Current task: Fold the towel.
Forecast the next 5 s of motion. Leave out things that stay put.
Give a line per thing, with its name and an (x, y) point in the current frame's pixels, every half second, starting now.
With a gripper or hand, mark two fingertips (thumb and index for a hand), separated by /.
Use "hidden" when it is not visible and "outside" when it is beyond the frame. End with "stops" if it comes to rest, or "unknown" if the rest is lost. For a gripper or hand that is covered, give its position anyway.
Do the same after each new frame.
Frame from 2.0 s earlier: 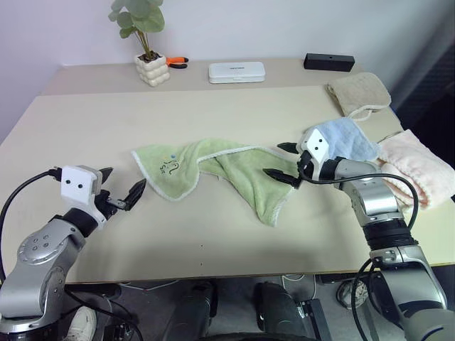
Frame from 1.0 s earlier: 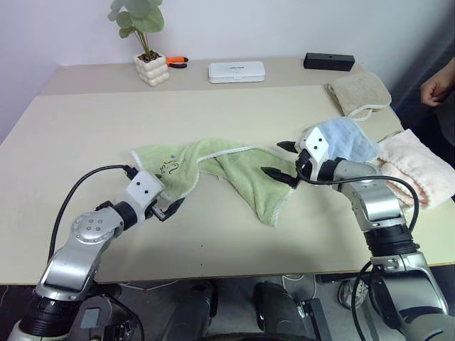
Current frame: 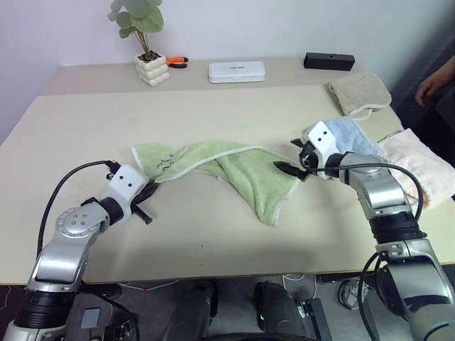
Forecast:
green towel: (222, 170) (222, 170) (210, 141) (181, 70) (193, 185) (188, 183) (187, 182) (186, 182) (186, 182) (192, 182) (202, 182)
left gripper: (156, 181)/(159, 183) (146, 185)/(151, 188) (121, 151)/(126, 154) (60, 68)/(68, 70) (86, 210)/(90, 214) (88, 183)/(94, 186) (93, 180)/(105, 186) (125, 175)/(145, 186) (193, 178)/(209, 194) (202, 178)/(218, 194) (195, 176)/(211, 191)
right gripper: (290, 141)/(273, 162) (292, 156)/(284, 165) (295, 123)/(290, 127) (302, 38)/(296, 45) (298, 173)/(295, 180) (277, 149)/(275, 156) (274, 144)/(270, 156) (283, 154)/(270, 170) (293, 185)/(274, 190) (282, 182)/(270, 182) (278, 172)/(269, 175)
human hand: (424, 99)/(421, 106) (421, 100)/(421, 107) (416, 92)/(415, 98) (405, 75)/(400, 80) (416, 90)/(414, 97) (419, 93)/(417, 99) (418, 91)/(417, 97) (416, 91)/(416, 98) (414, 92)/(414, 98) stops

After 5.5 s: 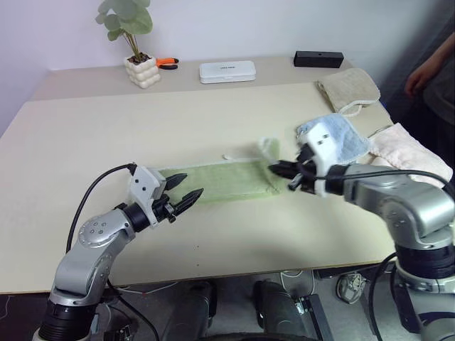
green towel: (211, 182) (204, 183) (203, 184) (203, 184) (200, 184) (184, 182) (169, 180) (147, 182) (159, 184) (171, 185) (171, 185)
left gripper: (188, 174)/(203, 188) (184, 178)/(201, 192) (182, 175)/(199, 189) (162, 184)/(181, 192) (132, 206)/(153, 201) (110, 193)/(122, 190) (87, 180)/(90, 179) (86, 171)/(91, 171) (121, 170)/(129, 173) (156, 169)/(166, 175) (133, 167)/(142, 168)
right gripper: (274, 162)/(268, 167) (244, 175)/(239, 180) (255, 143)/(252, 146) (233, 171)/(228, 181) (229, 135)/(219, 172) (225, 148)/(217, 186) (220, 161)/(215, 199) (226, 161)/(221, 190) (226, 163)/(223, 183) (225, 166)/(224, 175) (217, 160)/(213, 173)
human hand: (412, 92)/(411, 98) (414, 92)/(413, 98) (413, 93)/(412, 99) (411, 91)/(411, 97) (410, 93)/(410, 99) (407, 94)/(406, 100) (403, 95)/(402, 102) (407, 96)/(406, 102) (406, 96)/(405, 102) (406, 96)/(405, 102) outside

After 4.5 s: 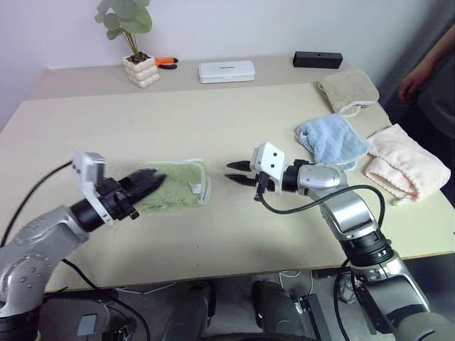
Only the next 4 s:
green towel: (171, 185) (171, 185) (171, 185) (173, 185) (169, 170) (20, 186) (25, 165) (33, 158) (35, 167)
left gripper: (156, 169)/(166, 175) (133, 167)/(142, 168) (110, 170)/(127, 170) (165, 188)/(168, 187) (146, 175)/(149, 174) (3, 190)/(6, 190) (10, 166)/(13, 165) (23, 156)/(26, 155) (6, 185)/(15, 185)
right gripper: (225, 166)/(224, 175) (217, 160)/(213, 173) (212, 157)/(205, 180) (215, 163)/(210, 200) (214, 162)/(209, 199) (215, 161)/(210, 198) (214, 163)/(209, 200) stops

